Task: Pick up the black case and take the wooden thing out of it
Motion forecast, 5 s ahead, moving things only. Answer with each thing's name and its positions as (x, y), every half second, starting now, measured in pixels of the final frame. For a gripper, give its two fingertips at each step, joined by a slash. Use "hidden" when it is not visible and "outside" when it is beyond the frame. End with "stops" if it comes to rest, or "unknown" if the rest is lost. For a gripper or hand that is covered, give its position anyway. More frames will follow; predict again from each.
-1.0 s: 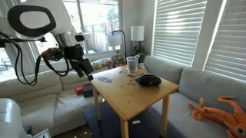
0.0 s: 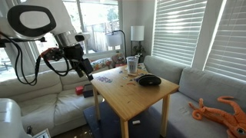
black zippered case: (149, 80) (149, 80) (149, 80) (149, 80) (149, 80) (149, 80) (149, 80) (149, 81) (151, 71) (149, 56) (149, 54)
gripper: (92, 80)/(83, 77) (110, 71)/(101, 68) (134, 71)/(125, 68) (134, 69)/(126, 65) (142, 72)/(137, 69) (151, 71)/(145, 68) (156, 76)/(150, 74) (153, 81)/(151, 80) (156, 73)/(156, 72) (156, 50)/(156, 50) (155, 49)/(155, 50)

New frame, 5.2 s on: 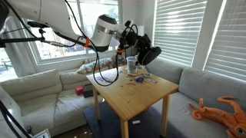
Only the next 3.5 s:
black zippered case: (149, 56) (138, 64) (140, 74) (134, 68) (128, 65) (129, 66) (131, 64) (134, 62)
gripper: (155, 50)/(155, 51) (143, 58)/(143, 59) (146, 66)/(145, 67) (137, 59)/(137, 60) (132, 58)/(132, 59) (133, 58)/(133, 59) (138, 61)/(137, 61) (136, 56)/(136, 57)

